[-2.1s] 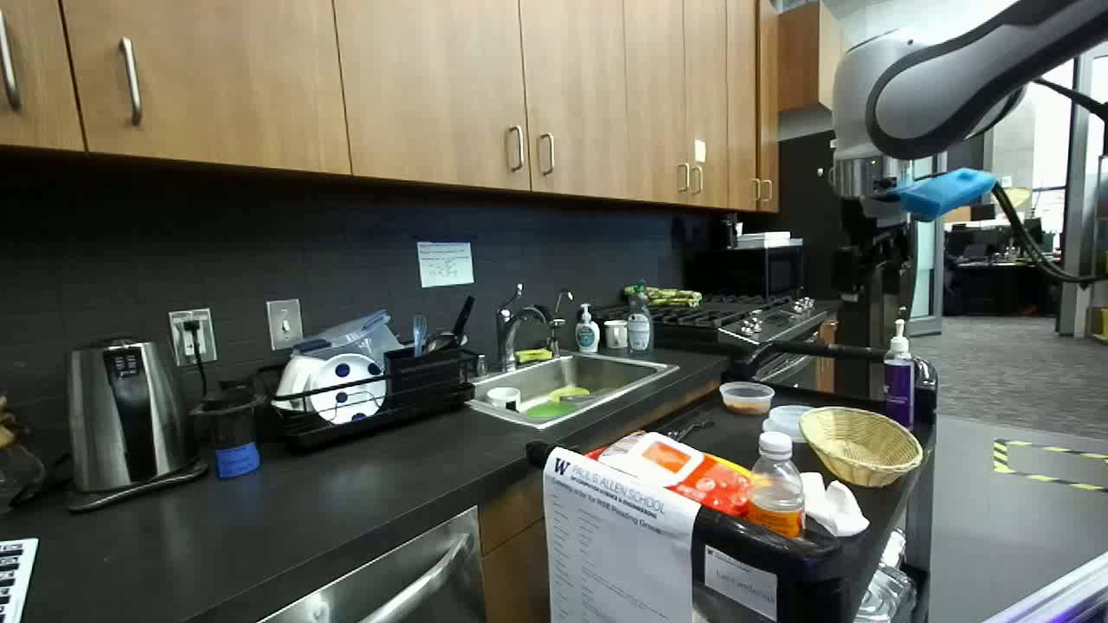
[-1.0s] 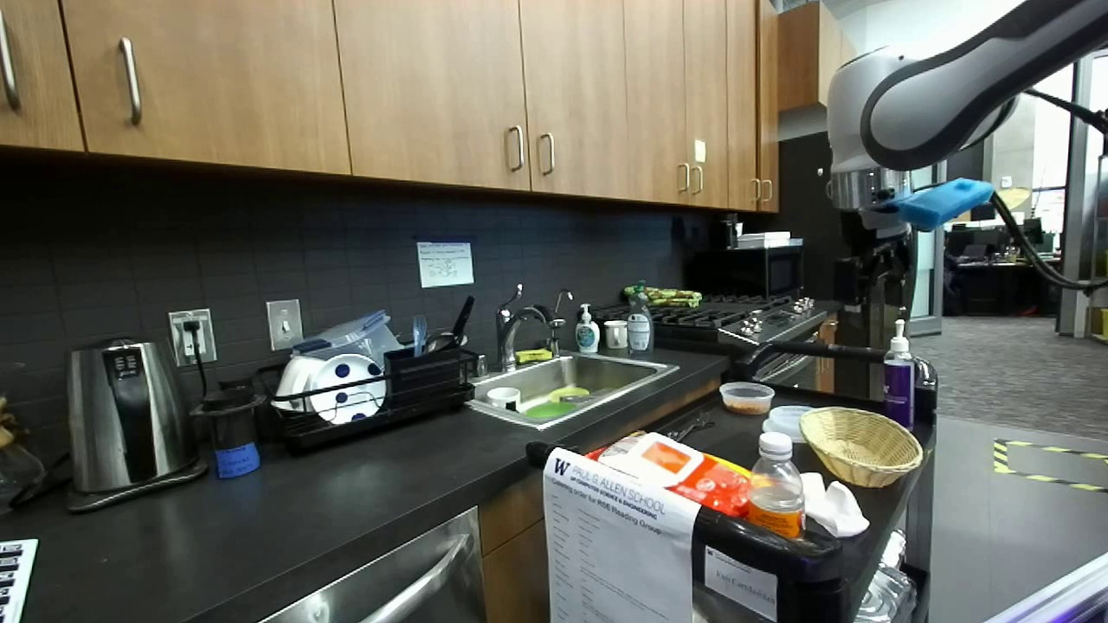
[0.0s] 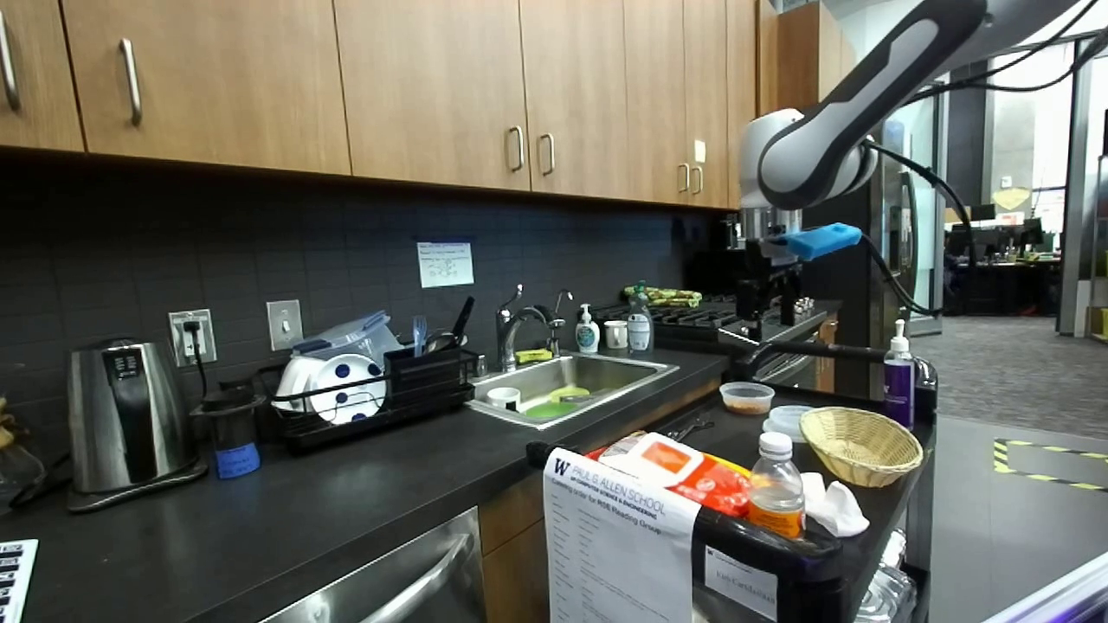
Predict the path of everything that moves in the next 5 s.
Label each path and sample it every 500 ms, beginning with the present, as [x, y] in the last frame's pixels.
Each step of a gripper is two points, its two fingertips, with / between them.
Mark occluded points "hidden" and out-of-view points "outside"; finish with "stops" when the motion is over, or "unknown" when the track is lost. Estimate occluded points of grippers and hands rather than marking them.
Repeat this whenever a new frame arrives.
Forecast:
gripper: [787, 327]/[757, 341] [729, 345]/[696, 357] [710, 369]/[672, 382] [719, 385]/[677, 397] [706, 400]/[664, 404] [709, 409]/[669, 412] [721, 417]/[681, 420] [728, 426]/[689, 429] [710, 429]/[693, 429] [698, 426]/[698, 426] [696, 414]/[691, 414]

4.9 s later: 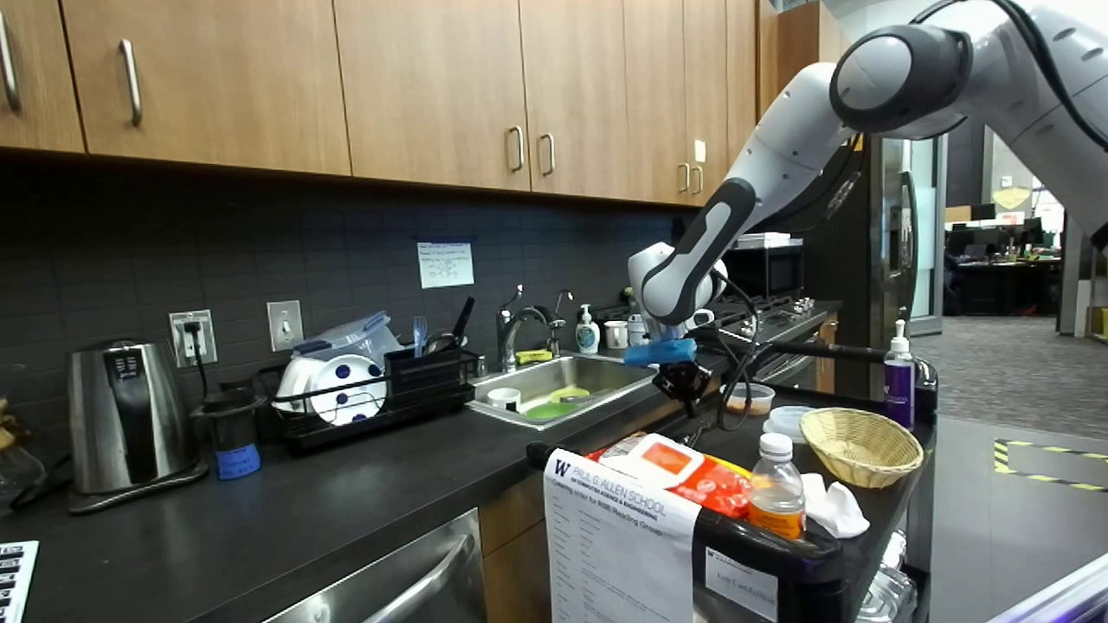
gripper: [694, 415]/[693, 415] [708, 418]/[687, 418] [723, 423]/[686, 426] [713, 431]/[699, 432] [702, 429]/[702, 429] [701, 428]/[688, 428] [711, 423]/[675, 424] [715, 417]/[671, 417] [719, 429]/[675, 427] [713, 437]/[682, 435] [697, 439]/[690, 438]

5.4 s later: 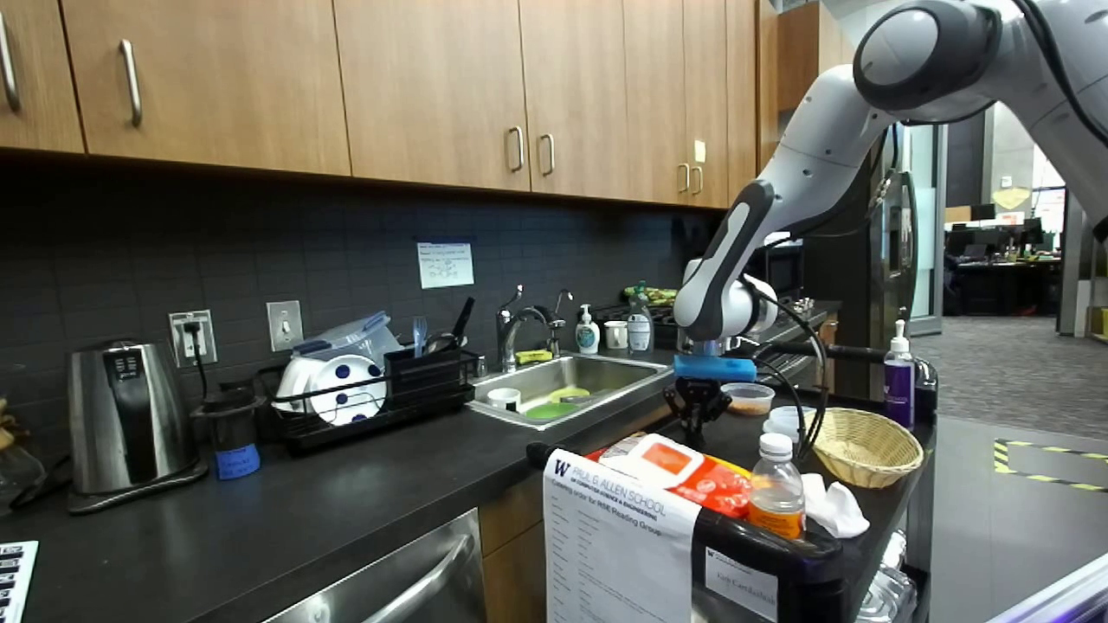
black plastic spoon: [692, 434] [692, 432] [691, 430] [691, 429] [692, 418] [697, 396] [732, 379] [771, 367] [806, 380] [834, 391] [845, 395]
gripper: [696, 439]/[689, 438] [701, 439]/[684, 437] [693, 433]/[688, 433] [692, 433]/[691, 433] [690, 422]/[689, 422] [693, 396]/[693, 396] [717, 379]/[716, 379] [766, 372]/[765, 372] [806, 384]/[805, 384] [839, 396]/[838, 397] [851, 398]/[850, 398]

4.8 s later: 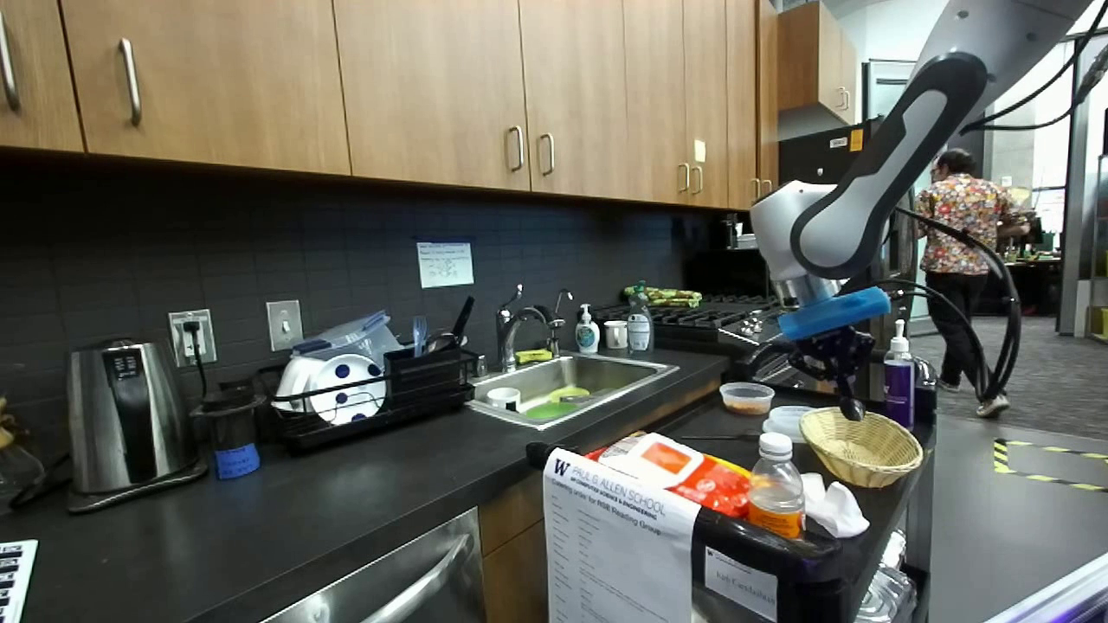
black plastic spoon: [841, 393] [851, 398] [826, 400] [829, 409] [833, 422] [825, 422] [817, 422] stops
gripper: [847, 398]/[846, 398] [857, 401]/[856, 401] [828, 403]/[827, 403] [830, 412]/[830, 412] [834, 407]/[819, 415] [821, 396]/[783, 410] [816, 381]/[769, 393] [819, 366]/[772, 378] [830, 369]/[782, 382] [838, 368]/[792, 383] [829, 370]/[786, 383]

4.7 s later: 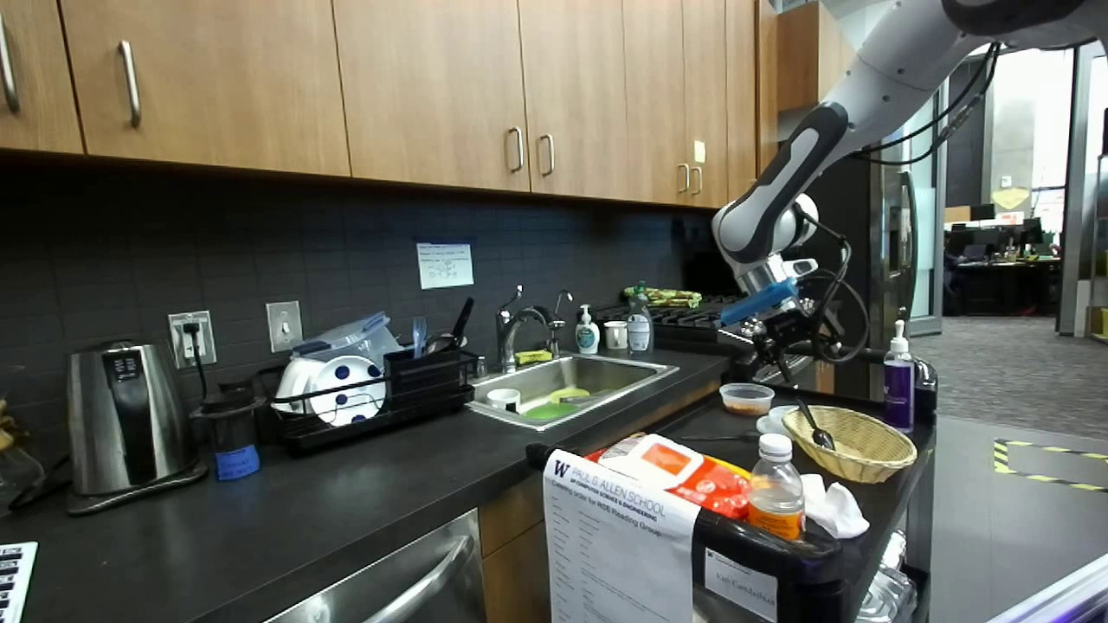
black plastic spoon: [812, 422] [812, 422] [812, 422] [812, 422] [812, 422] [812, 422] [812, 422] [813, 423] [815, 424] [822, 430] [828, 440]
gripper: [839, 367]/[793, 381] [822, 373]/[781, 385] [827, 374]/[791, 386] [832, 378]/[799, 390] [828, 383]/[798, 394] [823, 385]/[795, 394] [823, 388]/[797, 395] [823, 394]/[797, 400] [820, 402]/[801, 406] [811, 407]/[807, 408] [804, 408]/[804, 408]

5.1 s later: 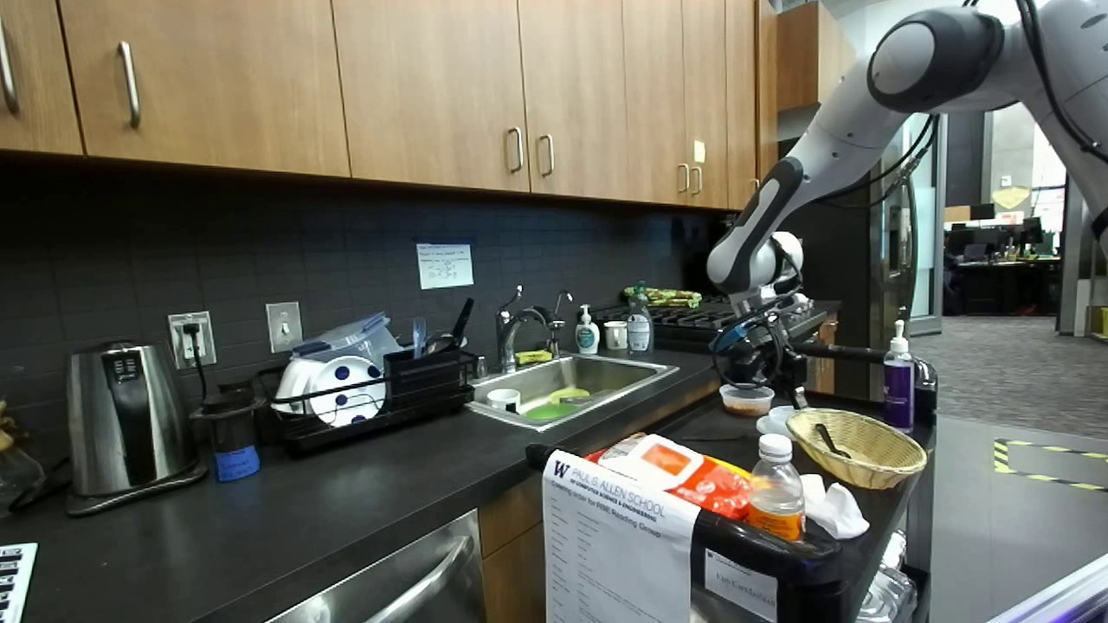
gripper: [804, 408]/[802, 409] [799, 407]/[782, 409] [826, 410]/[786, 411] [837, 428]/[789, 424] [823, 415]/[774, 406] [820, 410]/[769, 400] [844, 421]/[788, 411] [870, 431]/[810, 424] [873, 445]/[813, 440] [867, 459]/[819, 456] [846, 463]/[833, 462]

